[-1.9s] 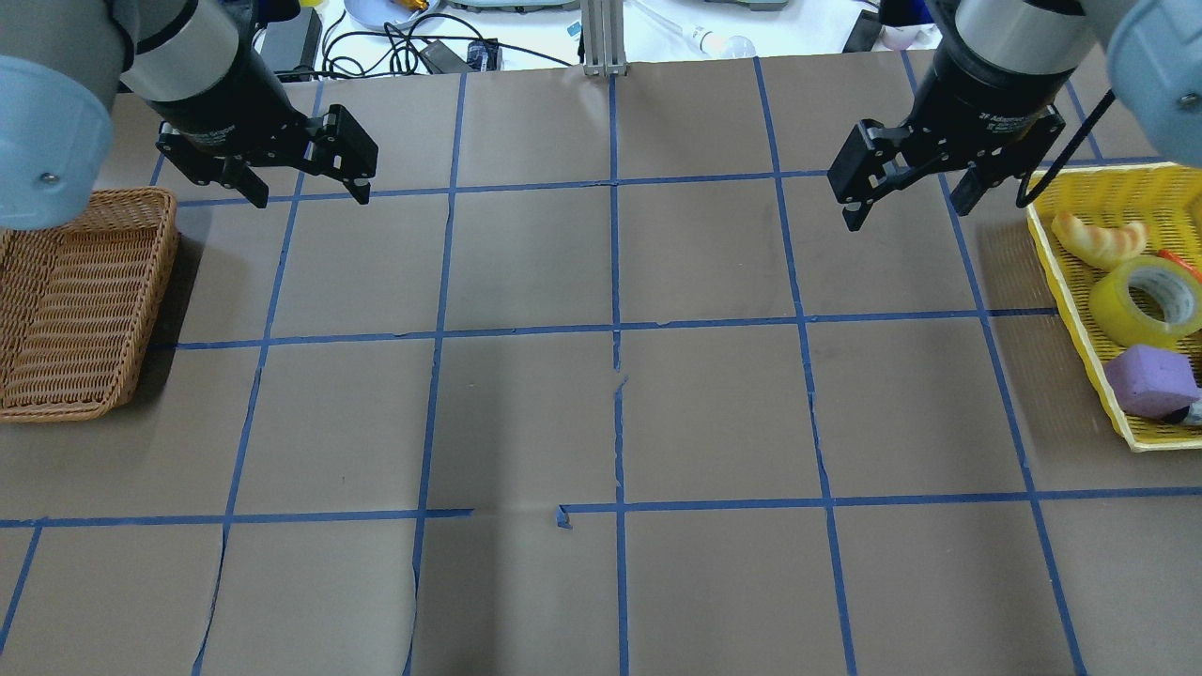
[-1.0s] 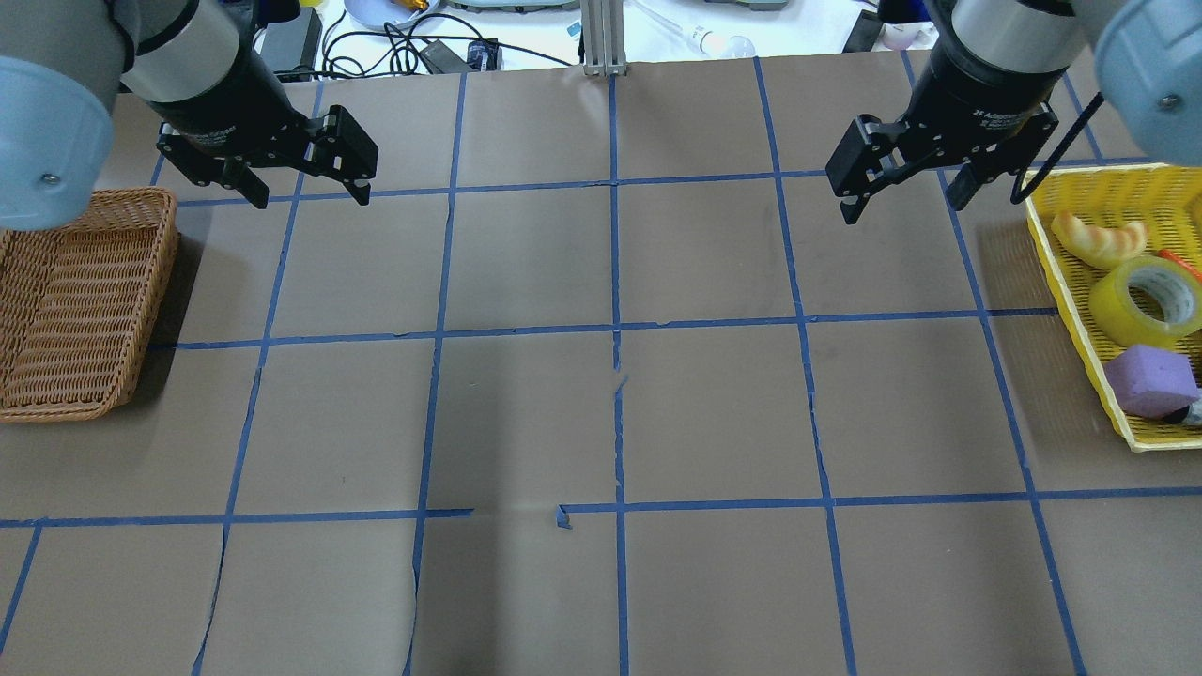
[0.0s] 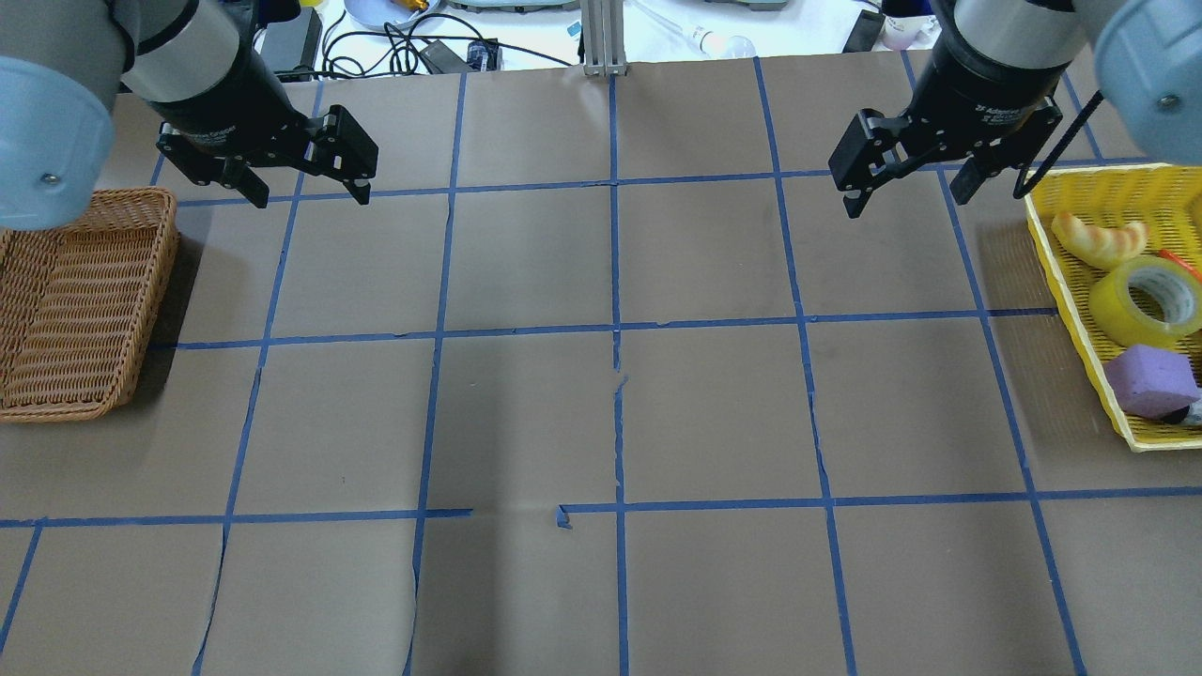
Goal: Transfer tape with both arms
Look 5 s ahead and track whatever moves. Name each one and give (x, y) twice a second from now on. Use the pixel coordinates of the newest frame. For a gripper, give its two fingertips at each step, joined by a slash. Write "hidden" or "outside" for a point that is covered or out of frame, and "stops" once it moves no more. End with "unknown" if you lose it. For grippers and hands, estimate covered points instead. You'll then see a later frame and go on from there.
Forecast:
yellow tape roll: (1148, 302) (1148, 302) (1148, 302) (1148, 302) (1148, 302) (1148, 302) (1148, 302) (1148, 302) (1148, 302) (1151, 300) (1152, 274)
robot's left gripper: (270, 201)/(364, 196) (270, 201)/(364, 197) (263, 203)/(358, 199) (261, 218)/(357, 212) (263, 221)/(359, 215) (266, 225)/(362, 219) (269, 226)/(363, 221) (270, 223)/(364, 219) stops
robot's right gripper: (853, 208)/(952, 197) (849, 210)/(947, 199) (846, 213)/(943, 201) (847, 215)/(945, 204) (897, 200)/(994, 195) (1060, 186)/(1152, 198) (1136, 226)/outside (1112, 251)/(1190, 265) (1090, 276)/(1161, 293) (1100, 285)/(1135, 293) (1129, 259)/(1147, 264)

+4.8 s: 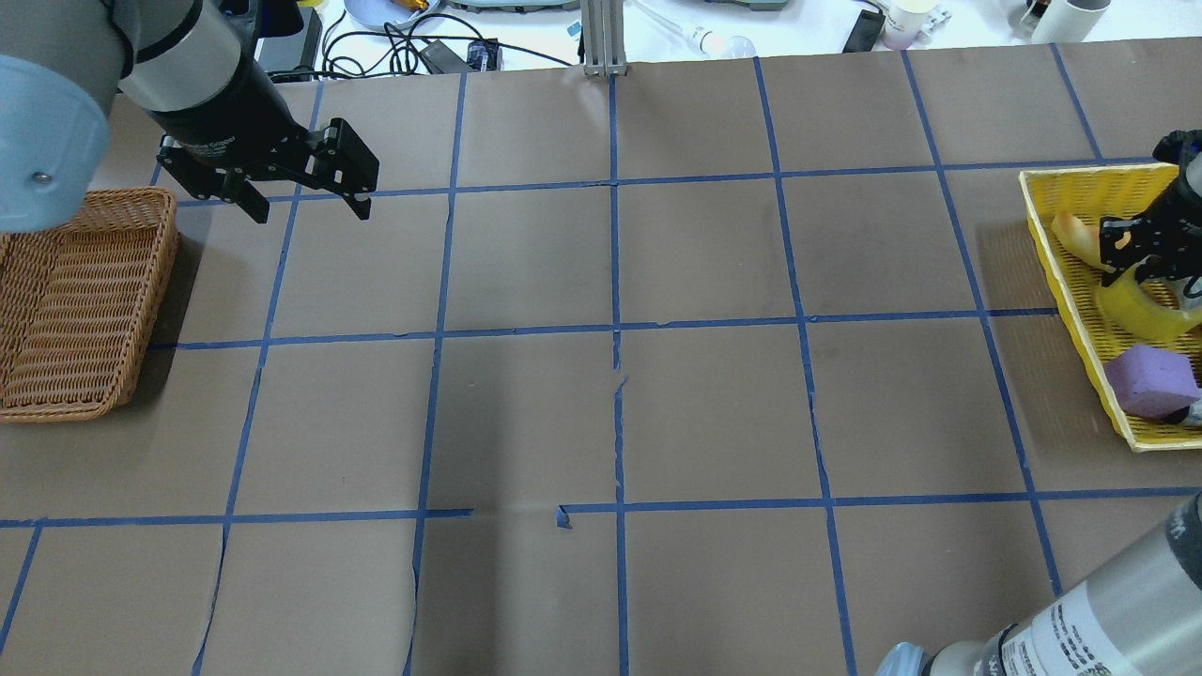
yellow tape roll: (1153, 299) (1150, 232) (928, 242) (746, 284) (661, 341) (627, 385) stops
robot's left gripper: (271, 216)/(364, 212) (270, 216)/(364, 212) (270, 215)/(363, 211) (269, 215)/(363, 211) (269, 215)/(362, 210) (268, 215)/(362, 210) (265, 214)/(360, 209) (268, 217)/(363, 212) (328, 247)/(416, 240) (450, 315)/(528, 312) (525, 351)/(595, 343)
robot's right gripper: (1115, 277)/(1133, 281) (1108, 208)/(1128, 213) (874, 200)/(891, 207) (695, 263)/(709, 271) (615, 329)/(629, 336) (591, 366)/(604, 373) (573, 352)/(602, 367) (621, 274)/(687, 300) (787, 209)/(866, 224) (860, 199)/(957, 208) (857, 234)/(958, 239)

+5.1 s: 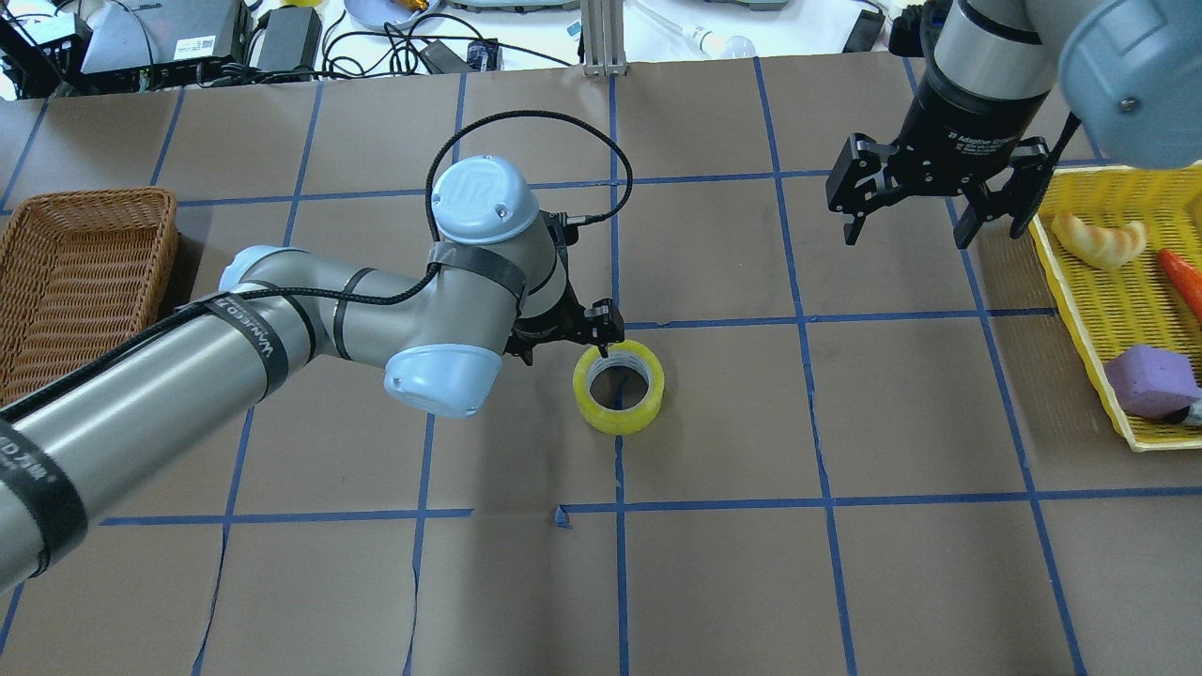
yellow tape roll: (618, 385) (618, 385) (606, 359) (593, 330) (536, 305) (400, 278) (221, 274) (118, 275) (56, 274) (47, 279) (66, 294)
robot's left gripper: (534, 358)/(603, 350) (565, 362)/(624, 355) (587, 370)/(607, 368) (576, 341)/(592, 340) (497, 301)/(515, 303) (361, 271)/(378, 275) (181, 267)/(199, 271) (40, 277)/(55, 282) (20, 251)/(33, 257) (17, 274)/(28, 279) (14, 275)/(42, 289)
robot's right gripper: (853, 237)/(954, 241) (848, 246)/(947, 242) (848, 247)/(947, 242) (838, 248)/(936, 244) (828, 255)/(926, 248) (825, 257)/(924, 246) (845, 253)/(945, 239) (853, 251)/(954, 239) (848, 257)/(949, 247) stops

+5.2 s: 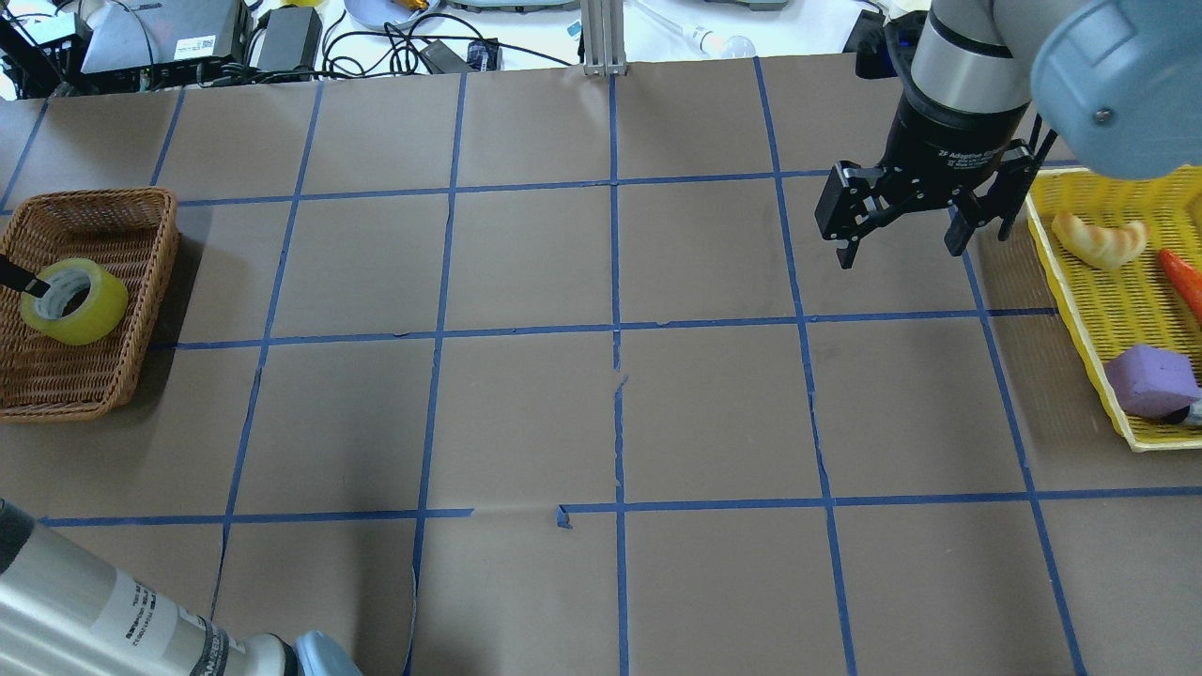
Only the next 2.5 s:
robot's left gripper: outside/(37, 271) (70, 192)/(124, 200) (253, 193)/(332, 183) (310, 238)/(395, 227) (292, 207)/(387, 195) (290, 212)/(385, 200)
robot's right gripper: (848, 261)/(948, 250) (850, 261)/(950, 250) (851, 262)/(951, 250) (850, 262)/(950, 251) (845, 245)/(945, 234) (833, 234)/(931, 225)

